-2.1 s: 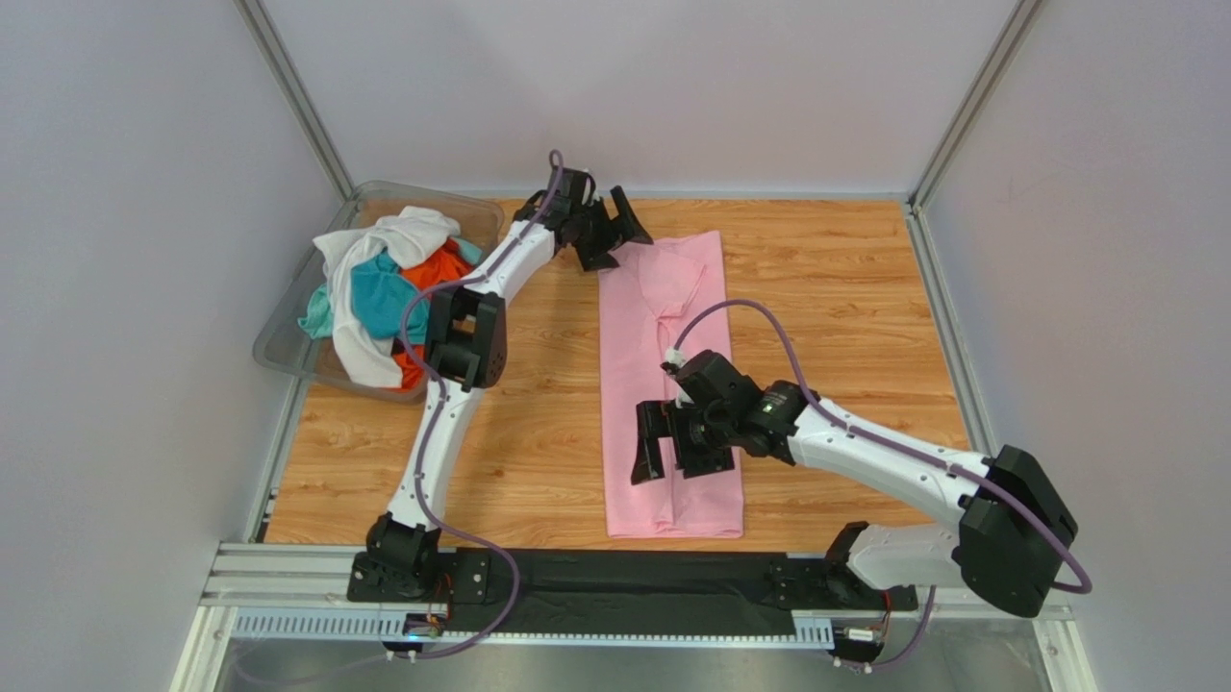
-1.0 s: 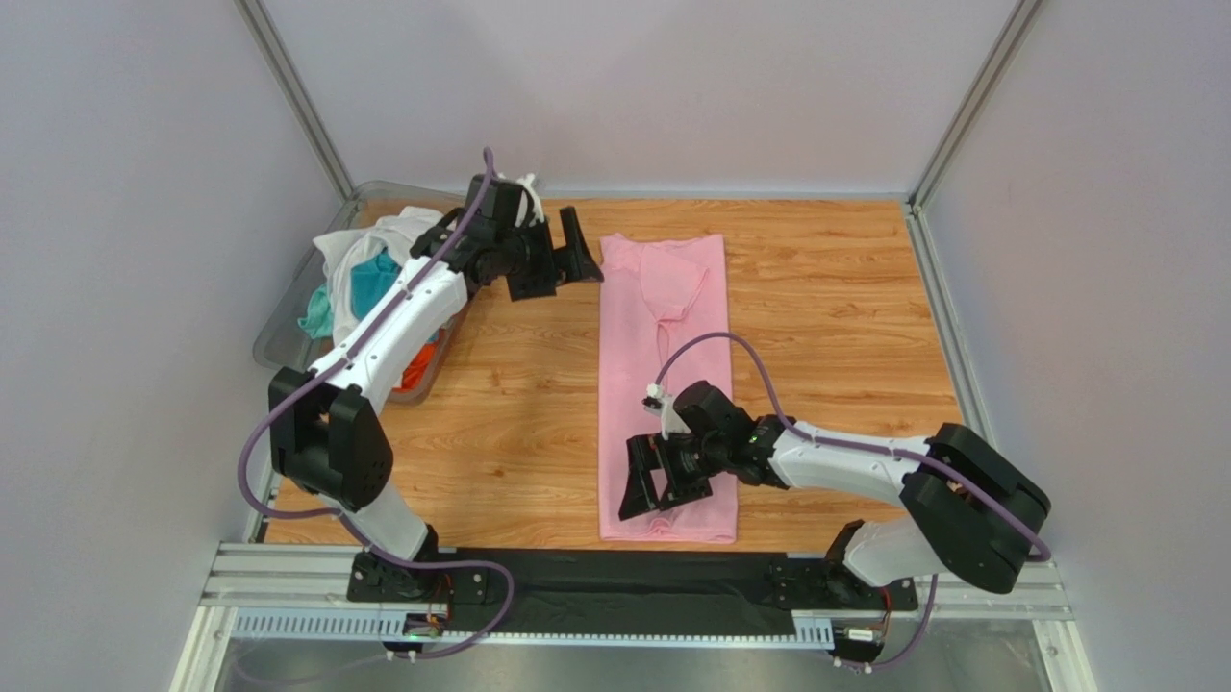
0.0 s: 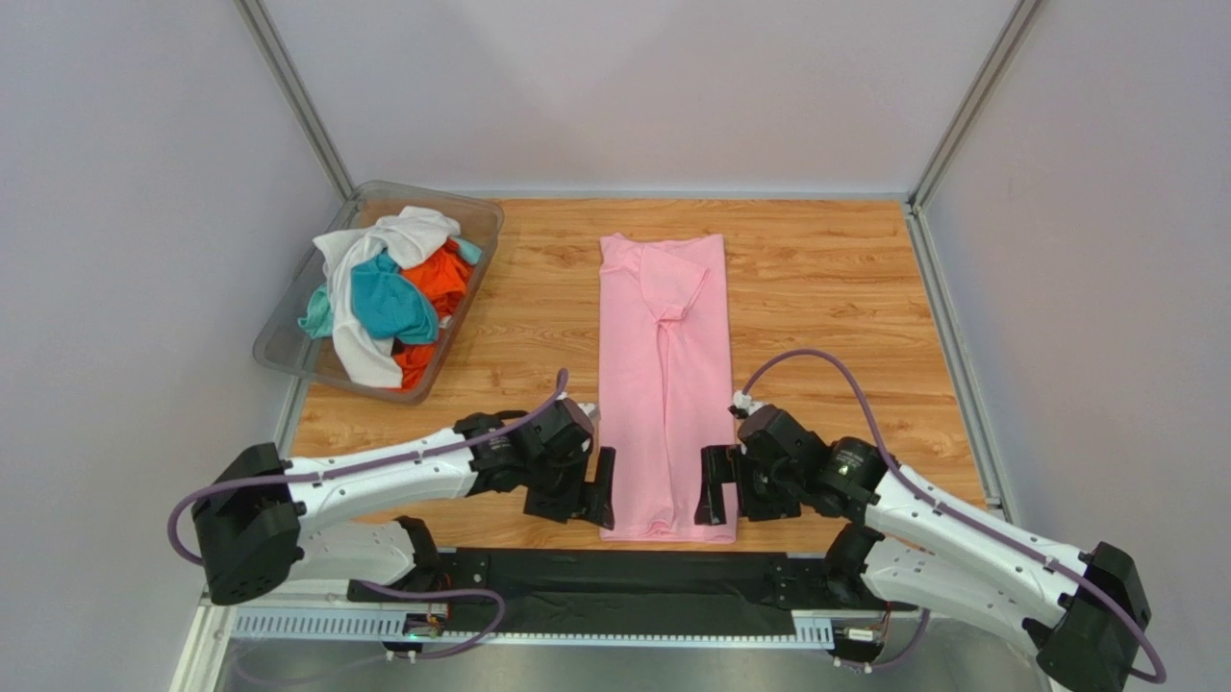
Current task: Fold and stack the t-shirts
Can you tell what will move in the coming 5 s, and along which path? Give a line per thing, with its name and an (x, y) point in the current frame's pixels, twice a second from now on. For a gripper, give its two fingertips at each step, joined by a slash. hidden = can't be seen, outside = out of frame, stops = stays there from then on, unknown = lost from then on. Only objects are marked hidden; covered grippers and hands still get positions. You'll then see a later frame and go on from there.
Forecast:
pink t-shirt: (665, 390) (665, 390) (665, 390) (665, 390) (662, 392) (657, 397) (657, 385) (657, 357) (656, 339) stops
robot's left gripper: (568, 519)/(612, 524) (587, 536)/(614, 539) (606, 535)/(606, 535) (601, 535)/(601, 535) (596, 536)/(596, 536) (584, 540)/(584, 540) (597, 505)/(597, 505) (600, 416)/(600, 416) (607, 346)/(607, 346) (606, 331)/(606, 331) (607, 329)/(607, 329)
robot's right gripper: (698, 519)/(748, 514) (700, 528)/(752, 524) (699, 542)/(746, 538) (709, 546)/(740, 546) (727, 545)/(727, 545) (715, 547)/(715, 547) (703, 513)/(703, 513) (697, 426)/(697, 426) (707, 369)/(707, 369) (706, 341)/(706, 341) (711, 340)/(711, 340)

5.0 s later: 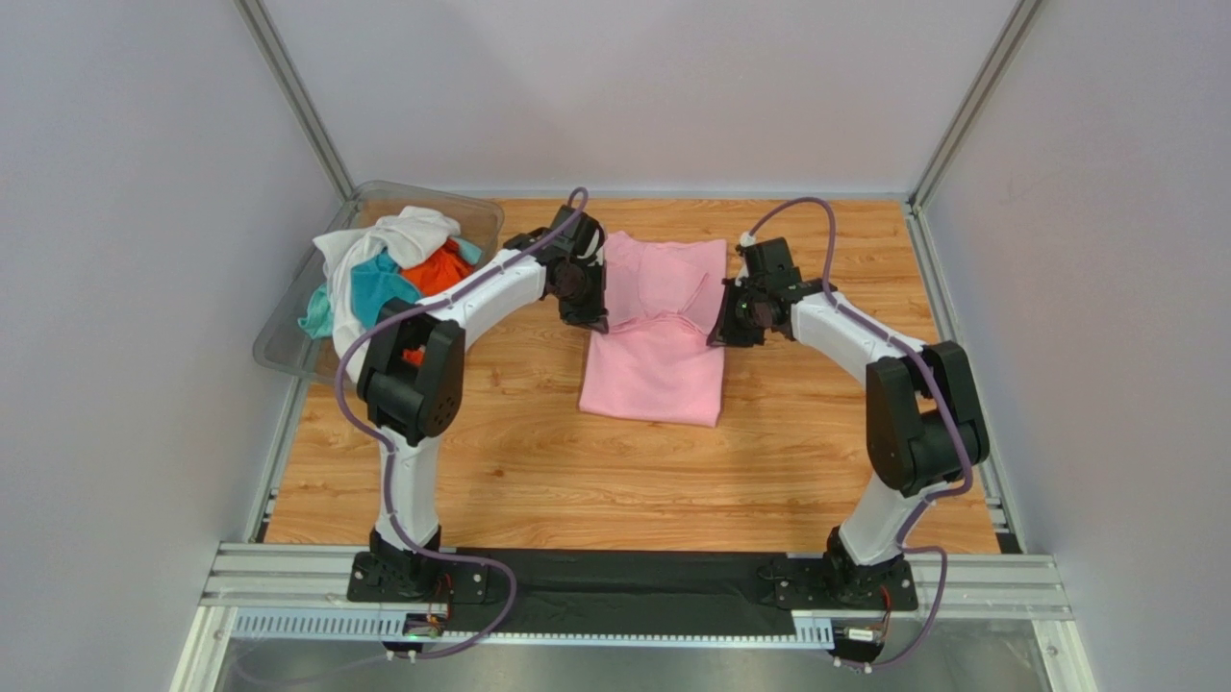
pink t-shirt: (656, 333) (656, 333) (656, 333) (656, 334) (649, 353) (637, 394) (637, 396) (637, 396) (637, 396) (637, 396) (634, 406)
robot's left gripper: (607, 329)/(607, 329) (581, 331)/(626, 327) (592, 378)/(636, 373) (598, 414)/(638, 404) (587, 439)/(628, 431) (563, 477)/(607, 473) (525, 481)/(569, 478) (552, 490)/(555, 490) stops
robot's right gripper: (711, 340)/(711, 340) (688, 327)/(732, 337) (655, 378)/(697, 388) (655, 401)/(698, 411) (660, 424)/(702, 433) (680, 451)/(724, 453) (691, 463)/(734, 466) (680, 480)/(722, 485) (675, 504)/(717, 501) (681, 504)/(688, 502) (675, 508)/(675, 508)

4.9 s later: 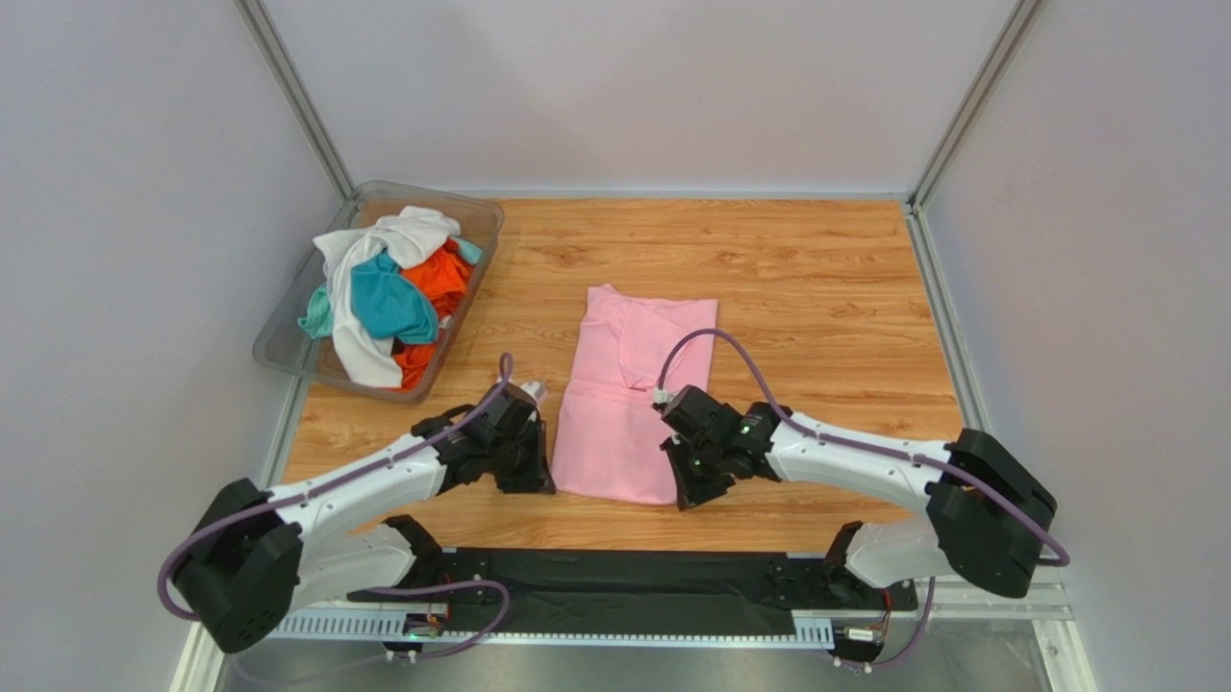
pink t-shirt: (635, 400) (634, 432) (640, 459) (640, 461) (640, 460) (635, 453) (633, 447) (636, 436) (642, 425) (642, 416) (640, 409)
robot's left gripper: (554, 489)/(554, 489) (543, 464)/(543, 464) (527, 520)/(548, 519) (543, 570)/(557, 569) (551, 565)/(551, 565) (536, 485)/(536, 485) (531, 433)/(531, 433) (555, 386)/(555, 386) (589, 352)/(589, 352) (604, 343)/(604, 343) (581, 343)/(625, 335)
robot's right gripper: (681, 506)/(681, 506) (659, 521)/(659, 521) (670, 540)/(670, 540) (672, 544)/(672, 544) (674, 546)/(674, 546) (678, 548)/(678, 548) (686, 509)/(686, 509) (697, 468)/(697, 468) (720, 430)/(720, 430) (722, 404)/(722, 404) (703, 365)/(738, 386)

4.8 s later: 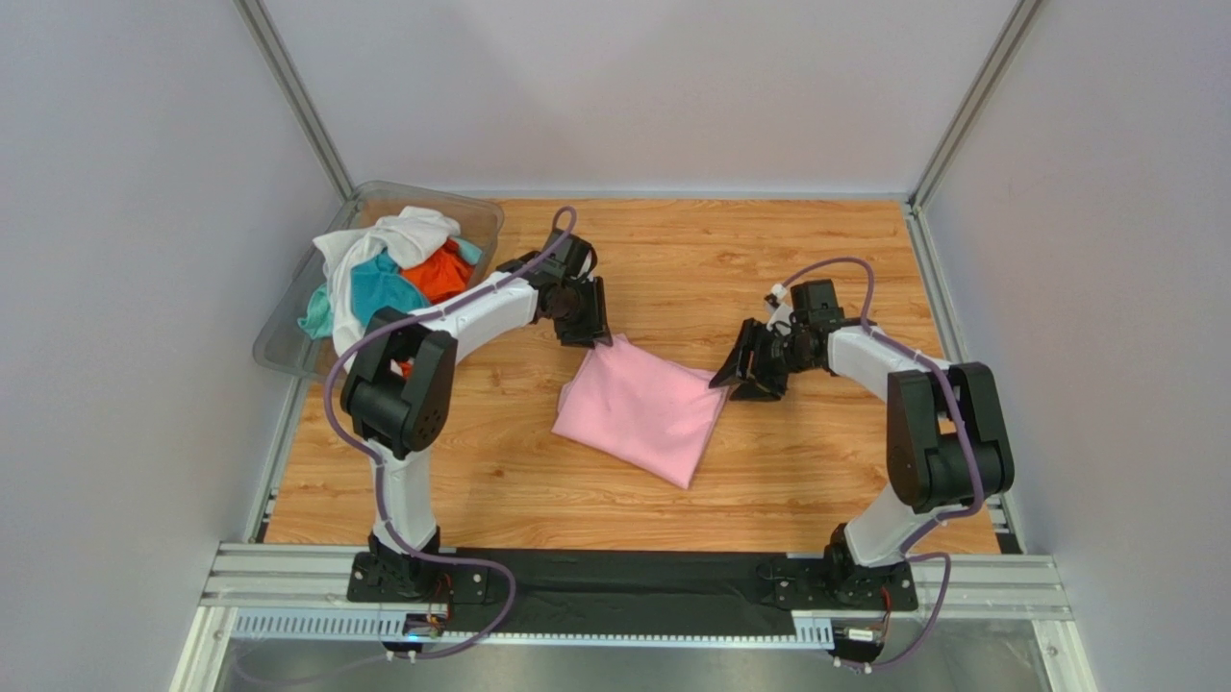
pink t-shirt: (640, 409) (640, 409) (640, 409) (631, 402) (627, 398) (627, 398) (627, 398) (627, 397) (646, 379) (697, 339) (756, 294)
robot's left gripper: (596, 345)/(612, 342) (582, 327)/(628, 320) (600, 369)/(644, 362) (584, 373)/(629, 365) (524, 351)/(574, 345) (452, 422)/(507, 408) stops
robot's right gripper: (712, 383)/(729, 394) (694, 371)/(730, 383) (661, 390)/(700, 399) (658, 369)/(698, 375) (708, 314)/(760, 316) (700, 390)/(749, 400) (684, 403)/(710, 408) (685, 401)/(692, 401) (705, 367)/(706, 367) (756, 311)/(758, 311) (815, 273)/(816, 273)

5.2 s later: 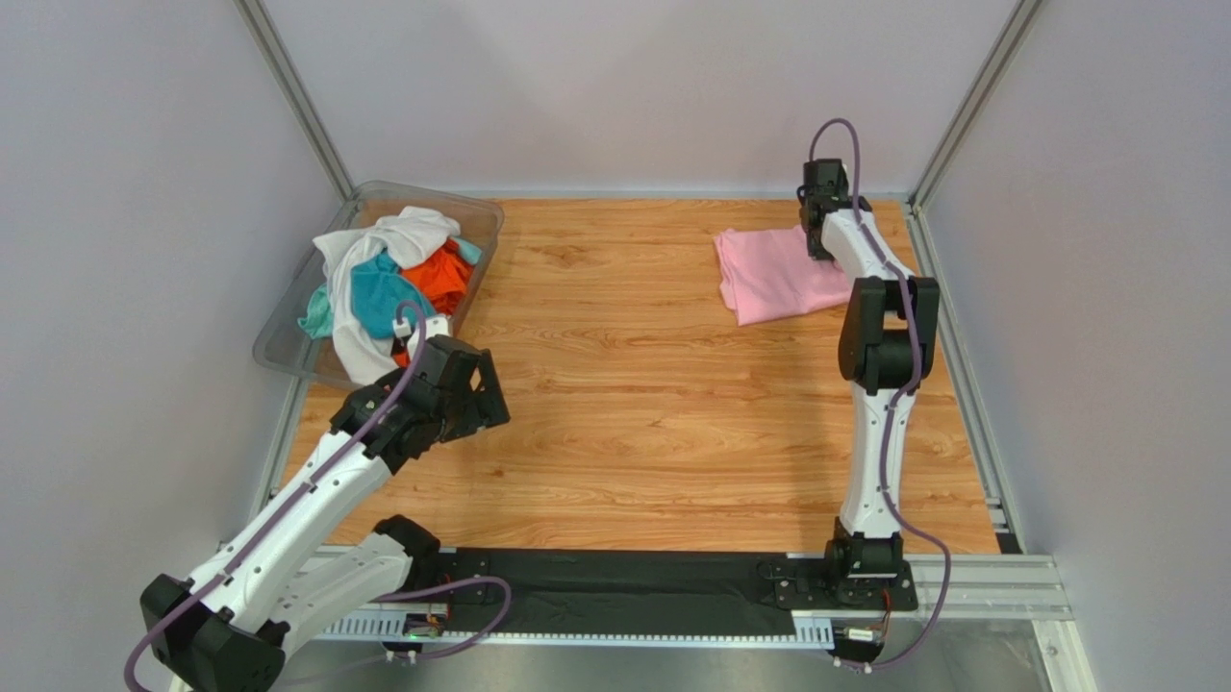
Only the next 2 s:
pink t-shirt: (785, 273) (832, 255) (844, 254) stops
robot's left gripper: (444, 424)/(499, 407) (453, 407)/(508, 390) (452, 397)/(508, 380) (437, 397)/(493, 378) (434, 421)/(488, 403)
robot's right gripper: (842, 258)/(843, 258) (892, 252)/(893, 252) (883, 245)/(933, 242) (872, 206)/(935, 217) (790, 356)/(847, 368)

